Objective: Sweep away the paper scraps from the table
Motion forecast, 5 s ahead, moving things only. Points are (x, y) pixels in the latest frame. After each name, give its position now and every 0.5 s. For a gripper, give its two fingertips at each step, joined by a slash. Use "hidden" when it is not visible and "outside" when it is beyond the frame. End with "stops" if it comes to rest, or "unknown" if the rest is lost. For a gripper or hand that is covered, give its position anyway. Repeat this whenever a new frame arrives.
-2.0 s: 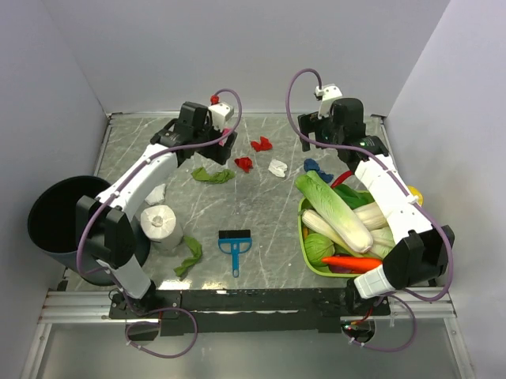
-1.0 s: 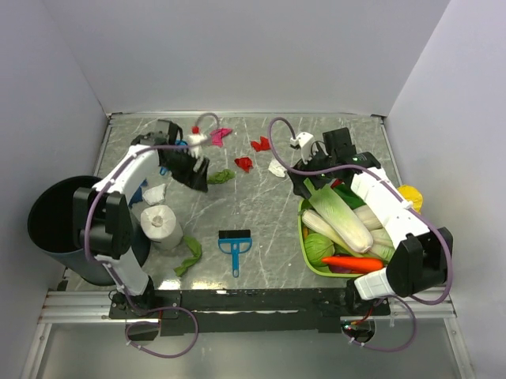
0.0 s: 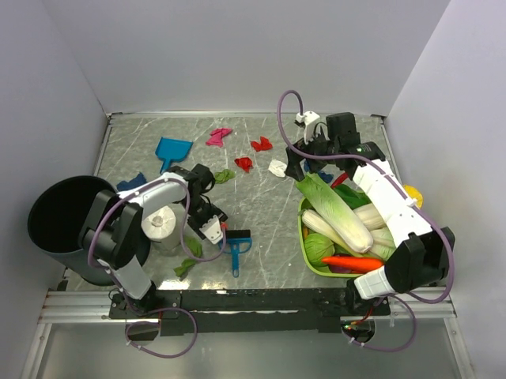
blue hand brush: (235, 247) (235, 247) (234, 247) (236, 215) (228, 195) (226, 191) (227, 191) (228, 191) (229, 190) (232, 190) (234, 185)
robot's left gripper: (220, 226)/(209, 235) (224, 231)/(215, 238) (222, 233)/(219, 235) (223, 212)/(223, 212) (225, 196)/(225, 196) (225, 183)/(230, 191) (217, 187)/(224, 192) (213, 194)/(220, 199) (215, 197)/(220, 201) (222, 202)/(222, 202) (218, 183)/(218, 183)
robot's right gripper: (286, 172)/(305, 158) (289, 175)/(308, 160) (289, 175)/(308, 162) (289, 171)/(309, 156) (284, 170)/(301, 154) (278, 173)/(291, 156) (277, 173)/(291, 157) (278, 173)/(292, 158) (278, 174)/(292, 159) (279, 175)/(293, 160) (280, 180)/(288, 158)

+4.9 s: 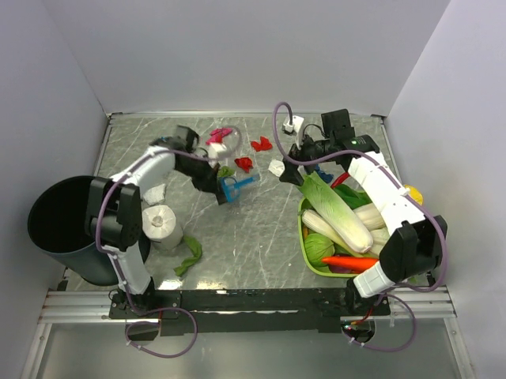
blue hand brush: (234, 187) (233, 179) (226, 178) (231, 168) (241, 163) (240, 161) (241, 156) stops
robot's left gripper: (220, 193)/(220, 193) (220, 184)/(220, 184) (220, 185)/(220, 185) (208, 166)/(213, 177) (222, 133)/(228, 150) (236, 154)/(236, 154) (229, 146)/(229, 146) (235, 145)/(235, 145) stops
robot's right gripper: (280, 178)/(289, 157) (266, 182)/(267, 156) (251, 181)/(247, 162) (255, 166)/(255, 166) (263, 172)/(263, 171) (259, 163)/(259, 163) (274, 138)/(277, 131) (267, 137)/(268, 128) (258, 145)/(259, 139) (256, 146)/(256, 143) (254, 147)/(254, 146)

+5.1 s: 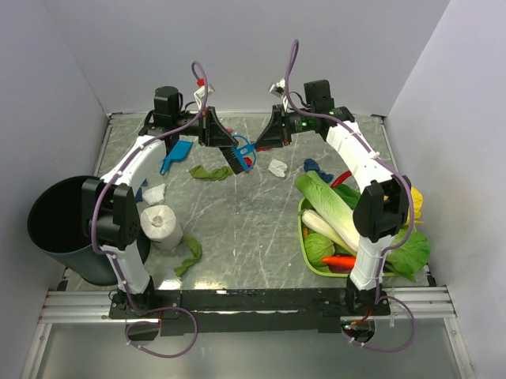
blue hand brush: (244, 154) (244, 154) (259, 150) (270, 141) (268, 132) (274, 152) (310, 141) (350, 146) (360, 167) (335, 168) (308, 158)
red bow-shaped paper scrap: (262, 144) (262, 144) (262, 144) (262, 144) (262, 148) (263, 170) (263, 175) stops
white paper scrap: (277, 167) (277, 167) (277, 167) (277, 167) (278, 169) (283, 180) stops
dark blue paper scrap: (317, 170) (317, 170) (317, 170) (317, 170) (317, 170) (317, 170) (317, 170) (317, 170) (317, 170) (307, 169) (290, 165)
green tray of vegetables: (357, 233) (357, 233) (357, 233) (357, 233) (357, 233) (357, 233) (357, 233) (357, 233) (357, 233) (353, 235) (348, 238)
red chili pepper: (347, 174) (347, 174) (347, 174) (347, 174) hidden (347, 174) (347, 174) (347, 174) (346, 174) (330, 177) (314, 178)
robot's left gripper: (238, 145)/(238, 145) (238, 145)/(238, 145) (211, 133)/(226, 139) (171, 141)/(190, 148) (166, 157)/(185, 162) (163, 149)/(182, 154) (163, 145)/(182, 150) (163, 146)/(186, 153) (170, 148)/(192, 155) stops
robot's right gripper: (254, 146)/(254, 145) (254, 146)/(254, 145) (268, 146)/(269, 146) (281, 132)/(282, 131) (268, 129)/(269, 127) (276, 159)/(276, 158) (309, 133)/(309, 132) (358, 144)/(359, 144) (363, 162)/(364, 161) (321, 170)/(322, 170) (313, 155)/(314, 154)

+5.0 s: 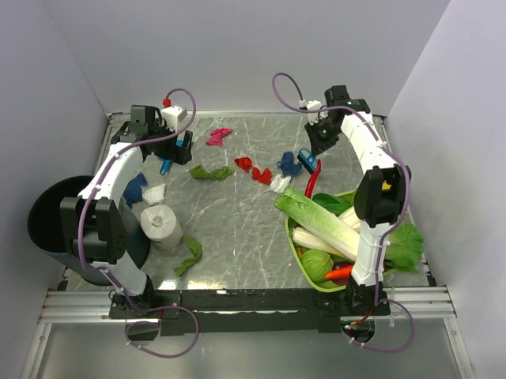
blue hand brush: (308, 159) (293, 138) (265, 135) (291, 142) (283, 165) (269, 166) (275, 152) (277, 145) (277, 145) (274, 152) (259, 187)
blue dustpan: (174, 152) (174, 152) (176, 152) (176, 152) (176, 152) (176, 152) (176, 152) (176, 152) (179, 153) (181, 148) (182, 144)
red bow-shaped paper scrap: (262, 175) (262, 175) (262, 175) (262, 175) (258, 176) (244, 181) stops
white paper scrap: (280, 183) (280, 183) (280, 183) (279, 184) (274, 192) (259, 213) stops
dark blue paper scrap: (290, 165) (292, 165) (292, 165) (291, 167) (282, 176) (263, 193) stops
robot's left gripper: (170, 149)/(191, 158) (168, 151)/(190, 160) (162, 149)/(185, 158) (155, 151)/(179, 159) (155, 152)/(179, 160) (152, 153)/(176, 161) (156, 163)/(177, 169) (162, 168)/(177, 172) (164, 171)/(169, 173) (166, 167)/(170, 168) (166, 166)/(170, 167)
robot's right gripper: (313, 155)/(314, 154) (296, 132)/(297, 132) (271, 130)/(272, 129) (293, 141)/(294, 140) (277, 162)/(278, 161) (271, 158)/(272, 157) (284, 138)/(285, 137) (283, 142)/(284, 141) (282, 142)/(283, 142) (279, 149)/(280, 148) (262, 168)/(262, 167)

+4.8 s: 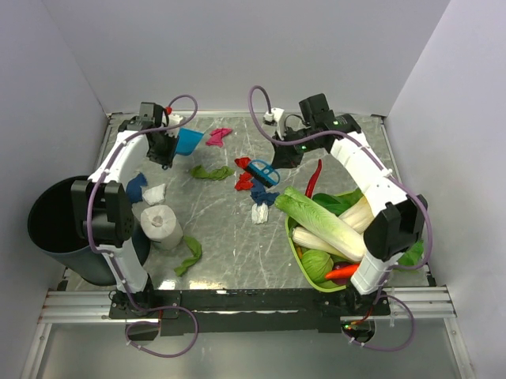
blue hand brush: (264, 172) (253, 202) (254, 189) (260, 164) (270, 138) (278, 143) (279, 147) (281, 151) (273, 163) (265, 171) (257, 173)
blue dustpan: (183, 144) (180, 145) (179, 153) (196, 175) (221, 201) (230, 209) (231, 205) (232, 201) (233, 202) (234, 201) (235, 198)
white paper scrap: (259, 213) (259, 213) (260, 195) (261, 189) (262, 190) (262, 190) (262, 190) (262, 190) (260, 192) (254, 194) (246, 196)
dark blue paper scrap: (263, 193) (263, 193) (265, 182) (265, 177) (264, 174) (264, 174) (264, 174) (264, 174) (264, 175) (257, 179) (245, 185)
robot's left gripper: (168, 165)/(172, 166) (164, 166)/(168, 167) (161, 170)/(165, 172) (167, 191)/(170, 193) (192, 209)/(194, 213) (204, 212)/(206, 217) (203, 218)/(207, 225) (202, 213)/(204, 216) (198, 210)/(200, 213) (208, 208)/(210, 211) (207, 208)/(209, 210)
robot's right gripper: (272, 166)/(272, 165) (258, 195)/(257, 194) (258, 190)/(258, 189) (258, 164)/(259, 164) (275, 136)/(276, 135) (280, 142)/(281, 141) (282, 146)/(283, 145) (280, 149)/(281, 148) (276, 154)/(276, 153) (255, 175)/(255, 174) (258, 169)/(258, 169)

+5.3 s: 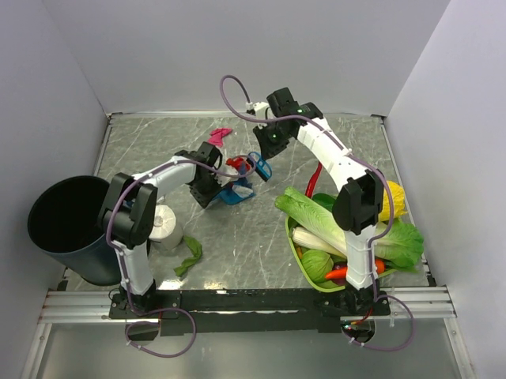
blue hand brush: (260, 165) (267, 157) (274, 148) (285, 151) (288, 160) (287, 167) (287, 169) (280, 174) (276, 178) stops
blue dustpan: (232, 193) (230, 193) (229, 190) (230, 177) (223, 166) (203, 161) (170, 157) (135, 153) (108, 155) (92, 166) (78, 171)
white paper scrap: (243, 191) (240, 189) (239, 186) (237, 173) (228, 164) (206, 162) (173, 162) (142, 170) (120, 180) (111, 190) (101, 193)
dark blue paper scrap: (243, 179) (241, 176) (238, 172) (237, 158) (226, 145) (202, 140) (163, 138) (127, 140) (100, 147) (82, 161) (70, 165)
robot's left gripper: (204, 205)/(206, 207) (202, 204)/(204, 207) (200, 202)/(202, 205) (201, 189)/(203, 191) (191, 191)/(194, 194) (169, 189)/(172, 191) (141, 197)/(145, 199) (112, 204)/(117, 205) (97, 207)/(103, 208) (88, 222)/(93, 222) (72, 230)/(78, 230)
robot's right gripper: (263, 159)/(264, 158) (271, 151)/(272, 150) (274, 147)/(275, 146) (289, 147)/(290, 146) (289, 151)/(290, 150) (292, 162)/(293, 162) (290, 163)/(291, 163) (281, 168)/(282, 167) (279, 174)/(280, 173) stops

